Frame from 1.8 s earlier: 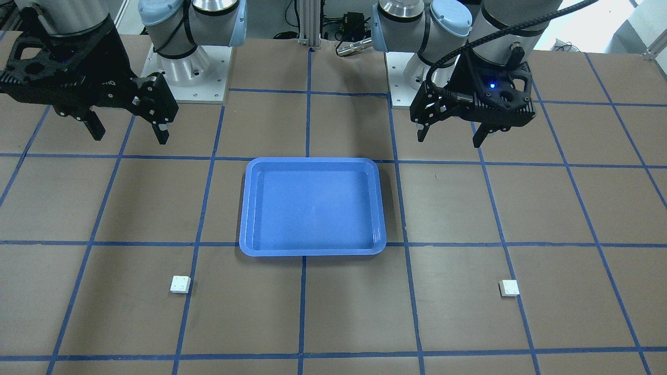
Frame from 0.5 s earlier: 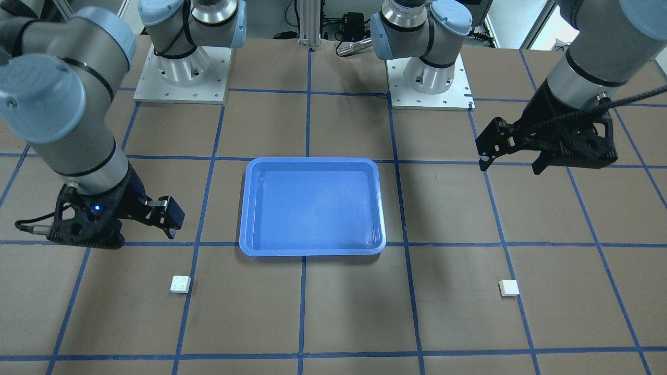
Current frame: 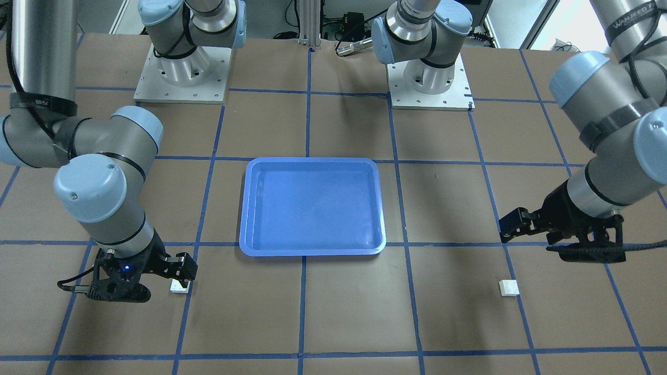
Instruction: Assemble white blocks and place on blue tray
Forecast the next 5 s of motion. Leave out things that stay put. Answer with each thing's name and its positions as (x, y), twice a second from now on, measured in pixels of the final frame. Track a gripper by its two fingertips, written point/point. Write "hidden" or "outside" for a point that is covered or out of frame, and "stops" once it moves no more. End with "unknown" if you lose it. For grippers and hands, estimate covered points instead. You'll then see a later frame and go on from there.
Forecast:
white block: (180, 284) (180, 284) (180, 284) (180, 284) (180, 284) (181, 283) (181, 281) (182, 278) (184, 275) (204, 244) (238, 196)
white block: (509, 288) (509, 288) (509, 288) (505, 285) (493, 276) (462, 262) (398, 238) (333, 213) (321, 204) (317, 202) (315, 205)
robot's left gripper: (542, 242)/(500, 241) (535, 285)/(496, 281) (524, 289)/(488, 285) (514, 288)/(498, 287) (513, 285)/(499, 284) (464, 261)/(450, 261) (385, 225)/(371, 227) (335, 211)/(321, 212) (324, 200)/(311, 200) (324, 201)/(309, 201) (341, 207)/(310, 206)
robot's right gripper: (185, 283)/(140, 281) (185, 280)/(140, 294) (178, 273)/(145, 310) (168, 267)/(145, 307) (174, 253)/(161, 291) (178, 255)/(169, 293) (183, 256)/(176, 292) (184, 267)/(180, 290) (184, 273)/(180, 288) (202, 244)/(200, 259) (242, 187)/(241, 200)

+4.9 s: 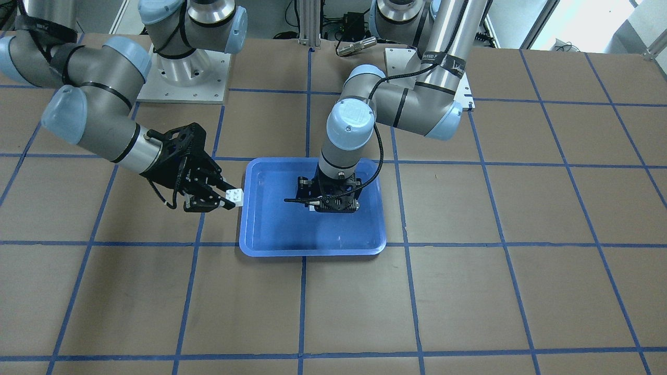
white block: (235, 196) (254, 197) (273, 198) (293, 199) (297, 201) stops
robot's left gripper: (336, 206)/(308, 205) (350, 208)/(321, 209) (338, 208)/(334, 209) (331, 207)/(331, 207) (327, 206)/(326, 206) stops
robot's right gripper: (236, 193)/(235, 207) (265, 178)/(264, 190) (282, 183)/(281, 195) (293, 195)/(292, 207) (296, 198)/(296, 210) (302, 197)/(301, 209) (302, 197)/(301, 209) (302, 196)/(302, 208) (302, 192)/(301, 211) (297, 188)/(294, 220) (287, 190)/(279, 226)

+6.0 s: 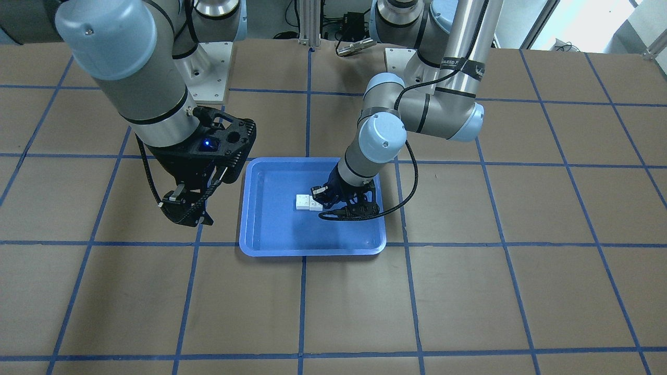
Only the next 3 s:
robot's left gripper: (325, 206)/(324, 206) (325, 208)/(324, 208) (339, 221)/(339, 221) (393, 236)/(387, 236) (454, 221)/(420, 220) (500, 160)/(449, 160) (503, 155)/(451, 154)
robot's right gripper: (230, 176)/(209, 221) (230, 171)/(190, 208) (232, 164)/(178, 179) (216, 140)/(159, 147) (185, 126)/(126, 128) (163, 128)/(103, 127) (164, 126)/(104, 126)

